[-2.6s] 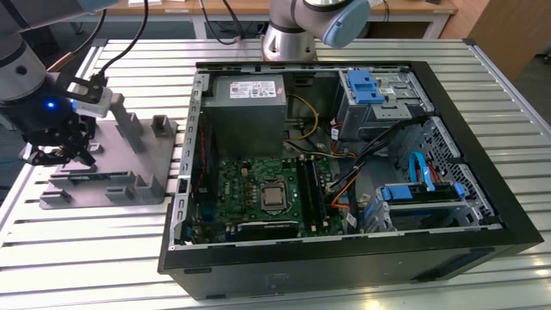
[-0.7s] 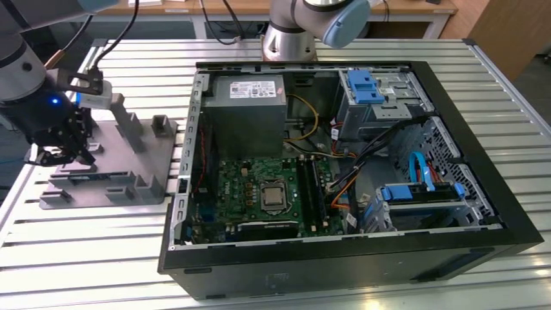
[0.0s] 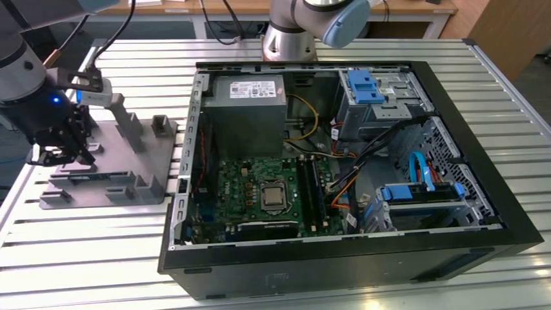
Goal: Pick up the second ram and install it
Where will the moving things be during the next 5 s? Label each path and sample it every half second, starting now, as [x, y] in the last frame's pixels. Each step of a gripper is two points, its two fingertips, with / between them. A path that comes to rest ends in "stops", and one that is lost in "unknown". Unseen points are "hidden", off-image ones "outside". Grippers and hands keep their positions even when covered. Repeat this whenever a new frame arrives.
gripper: [89, 163]/[89, 163] [89, 163]/[89, 163] [89, 163]/[89, 163] [89, 163]/[89, 163] [89, 163]/[89, 163] [89, 163]/[89, 163] [89, 163]/[89, 164] [91, 158]/[87, 168] [91, 157]/[85, 172] [91, 159]/[86, 174] [93, 162]/[88, 177]

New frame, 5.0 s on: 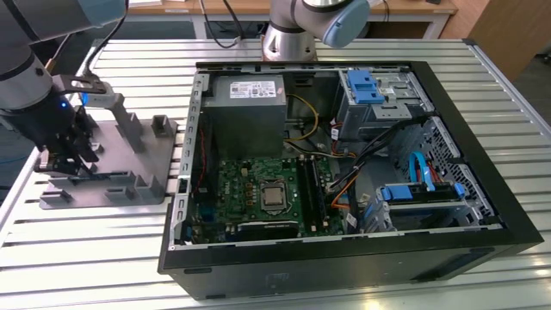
gripper: [93, 162]/[88, 177] [94, 165]/[89, 179] [95, 168]/[91, 182] [97, 170]/[93, 185] stops

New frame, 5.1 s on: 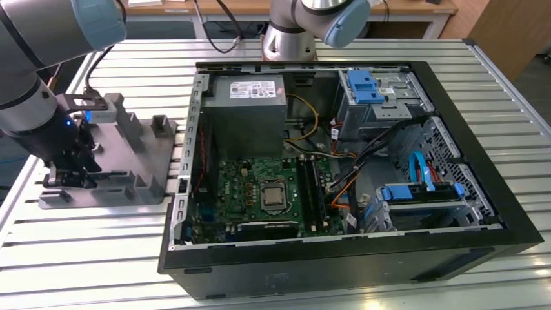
gripper: [97, 173]/[93, 187] [96, 173]/[93, 187] [96, 173]/[93, 186] [95, 179]/[94, 181] [95, 179]/[94, 181] [95, 179]/[94, 181] [95, 179]/[94, 181] [95, 179]/[95, 181] [95, 179]/[95, 181] [94, 176]/[93, 178] [92, 173]/[91, 175]

